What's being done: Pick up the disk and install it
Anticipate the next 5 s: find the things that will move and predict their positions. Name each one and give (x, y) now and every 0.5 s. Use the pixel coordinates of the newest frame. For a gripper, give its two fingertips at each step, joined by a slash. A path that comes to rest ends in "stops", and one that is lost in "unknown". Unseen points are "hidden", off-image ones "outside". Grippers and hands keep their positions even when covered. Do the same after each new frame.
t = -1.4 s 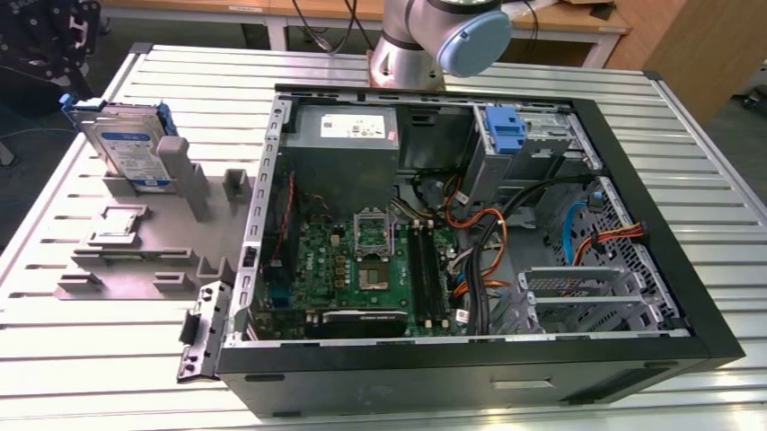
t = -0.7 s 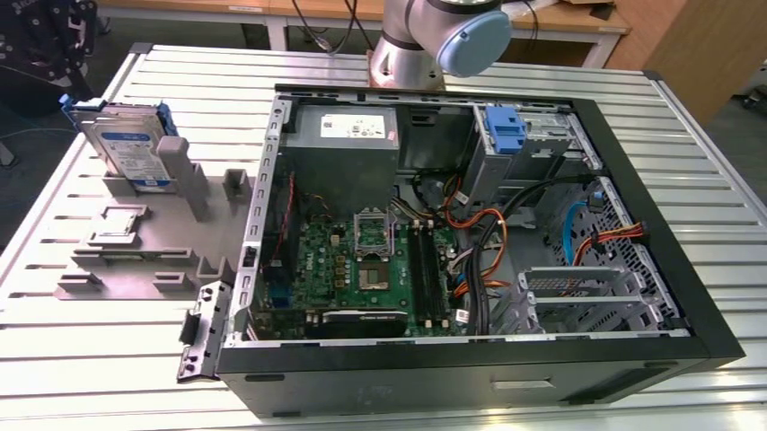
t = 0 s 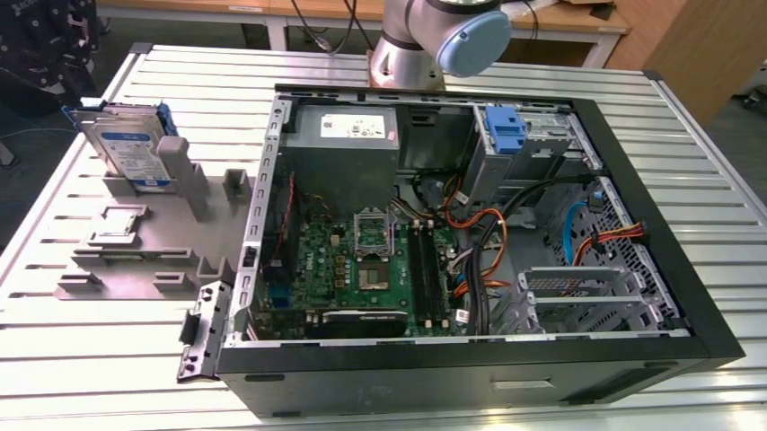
gripper: (90, 96)/(77, 106) (95, 91)/(72, 111) (98, 90)/(73, 116) (99, 94)/(77, 119) (101, 96)/(79, 122) (101, 98)/(80, 124) (102, 100)/(82, 126) (103, 103)/(85, 128) (105, 105)/(87, 130) stops

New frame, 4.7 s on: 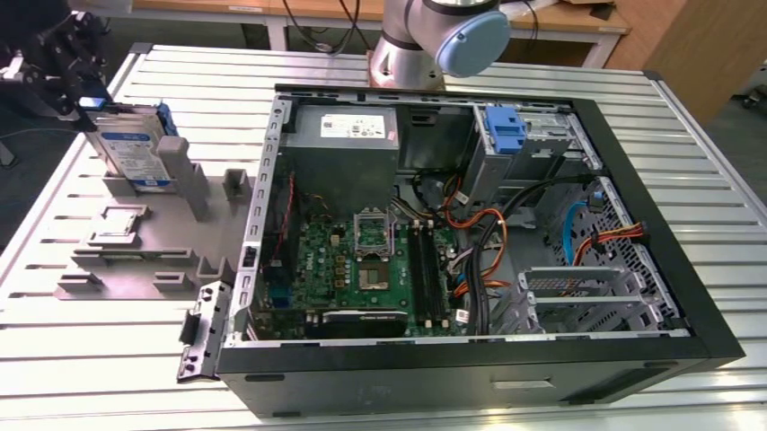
gripper: (106, 107)/(88, 132) (106, 113)/(93, 132) (107, 116)/(94, 135) (108, 119)/(95, 138) stops

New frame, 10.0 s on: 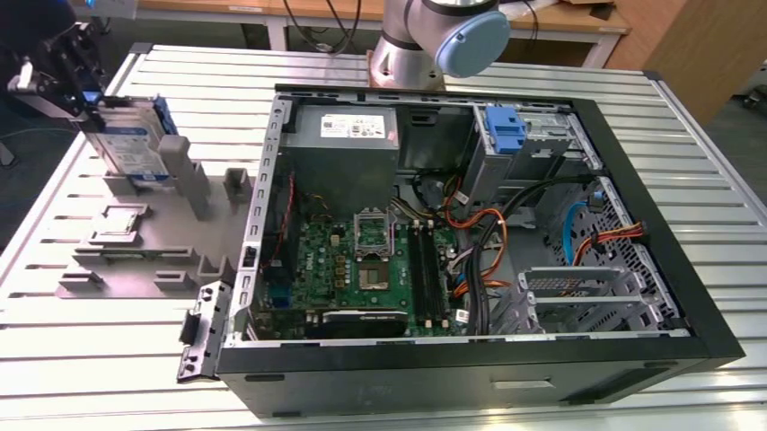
hard disk in blue caddy: (129, 138) (129, 136) (128, 134) (127, 133) (126, 131) (125, 130) (124, 128) (123, 126) stops
gripper: (105, 117)/(96, 132) (104, 116)/(95, 130) (103, 114)/(94, 128) (102, 112)/(93, 126) (101, 110)/(92, 124) (100, 109)/(90, 123) (98, 106)/(89, 121) (97, 104)/(87, 118) stops

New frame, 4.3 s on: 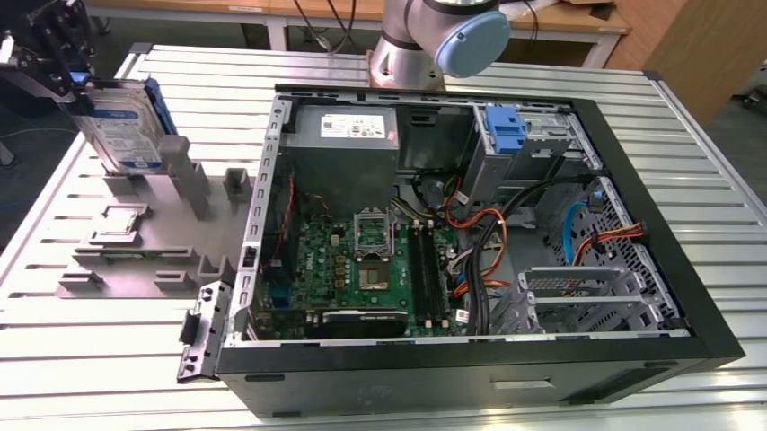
hard disk in blue caddy: (121, 123) (121, 122) (120, 121) (120, 120) (119, 119) (118, 117) (118, 115) (117, 114) stops
gripper: (94, 100)/(85, 114) (94, 99)/(84, 113) (93, 99)/(84, 113) (93, 98)/(83, 112) (92, 96)/(82, 110) (90, 93)/(80, 108) (89, 91)/(79, 106) (88, 90)/(78, 104) stops

